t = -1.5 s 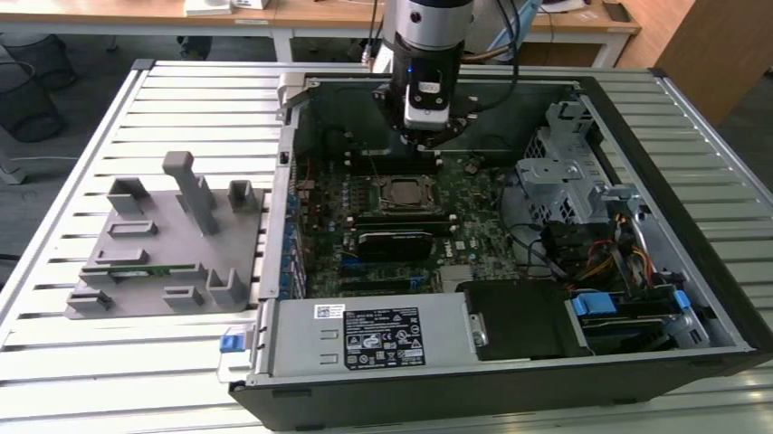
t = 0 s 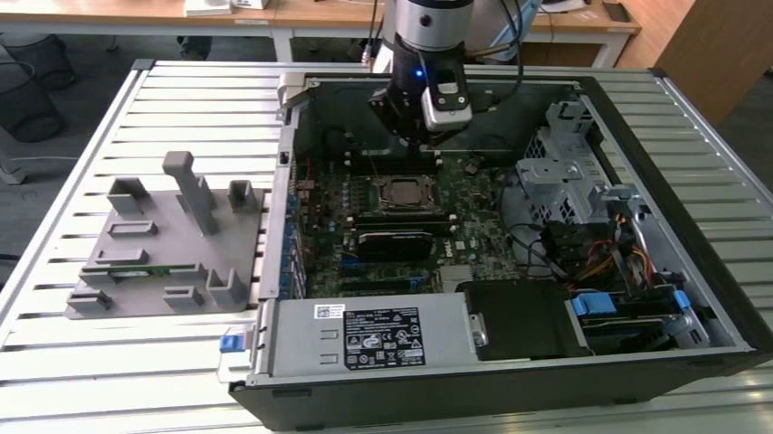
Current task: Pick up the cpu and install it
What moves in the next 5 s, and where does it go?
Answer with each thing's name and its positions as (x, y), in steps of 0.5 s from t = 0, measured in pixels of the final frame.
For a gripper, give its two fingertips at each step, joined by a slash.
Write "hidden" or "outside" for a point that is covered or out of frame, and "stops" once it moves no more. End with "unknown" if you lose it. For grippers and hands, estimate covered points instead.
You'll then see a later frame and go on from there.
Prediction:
gripper: (413, 159)/(412, 159) (413, 159)/(412, 159) (413, 159)/(412, 159) (412, 159)/(412, 159) (412, 158)/(412, 158) (411, 156)/(411, 156) (403, 156)/(402, 156) (394, 156)/(394, 156) (387, 157)/(387, 157) (380, 157)/(379, 157) (373, 157)/(372, 157)

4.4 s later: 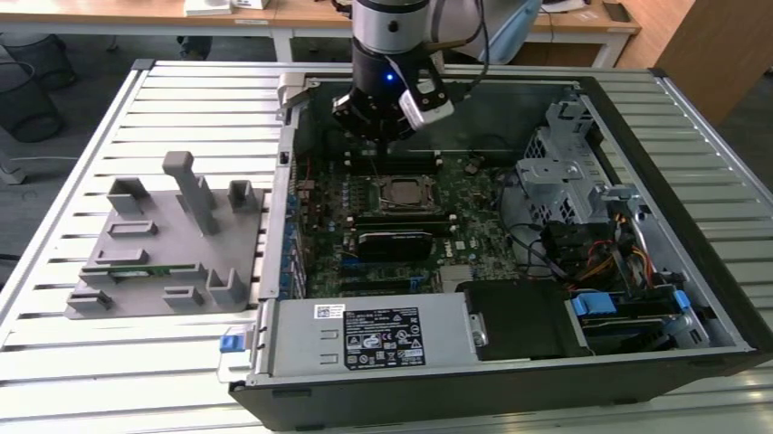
gripper: (381, 157)/(380, 157) (374, 157)/(374, 157) (368, 157)/(367, 157) (364, 156)/(363, 156) (363, 155)/(362, 155) (361, 153)/(361, 153) (359, 151)/(359, 151) (359, 150)/(358, 150) (365, 150)/(365, 150) (378, 150)/(377, 150) (390, 149)/(389, 149)

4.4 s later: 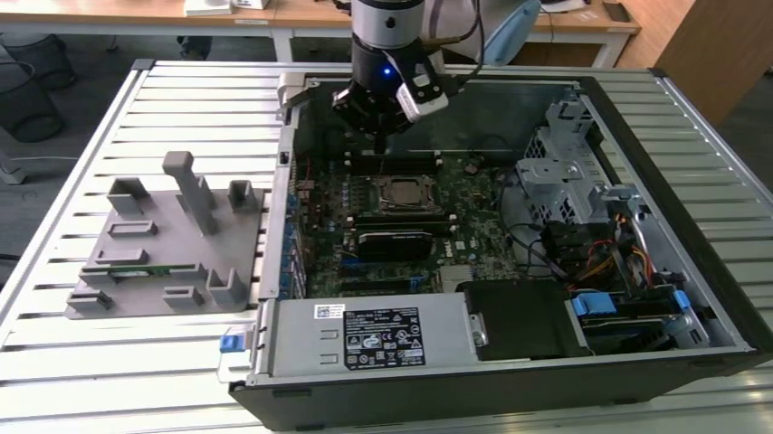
gripper: (375, 150)/(375, 150) (388, 150)/(388, 150) (390, 147)/(390, 147) (391, 150)/(391, 150) (395, 153)/(395, 153) (396, 155)/(396, 155) (396, 155)/(396, 155) (399, 156)/(398, 156) (401, 157)/(401, 157) (404, 158)/(404, 158) (407, 161)/(406, 161)

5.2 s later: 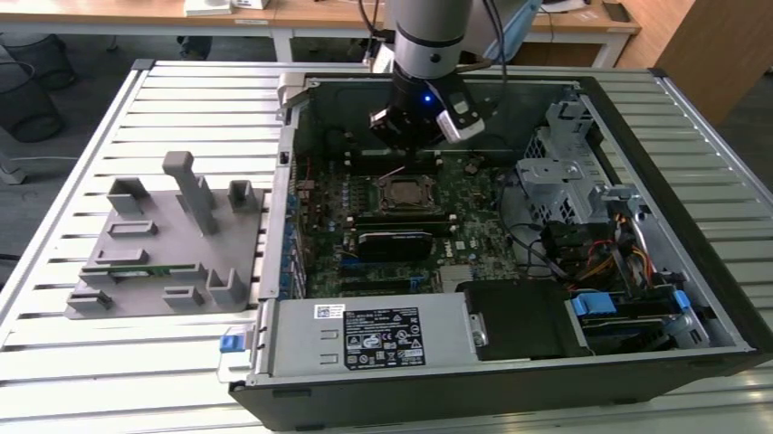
gripper: (408, 162)/(407, 162) (410, 164)/(409, 164) (411, 167)/(411, 167) (412, 168)/(412, 168) (413, 170)/(412, 170) (413, 172)/(413, 172) (413, 173)/(413, 173) (413, 173)/(413, 173) (414, 173)/(413, 173) stops

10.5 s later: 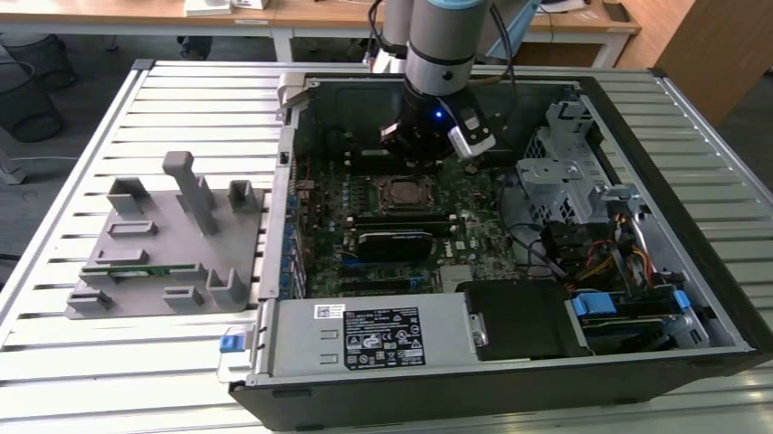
gripper: (416, 174)/(416, 174) (417, 176)/(416, 176) (417, 178)/(417, 178) (418, 171)/(418, 171) (420, 161)/(419, 161) (421, 154)/(421, 154) (422, 158)/(421, 158) (423, 165)/(422, 165) (423, 170)/(422, 170) (424, 177)/(423, 177) (424, 180)/(423, 180)

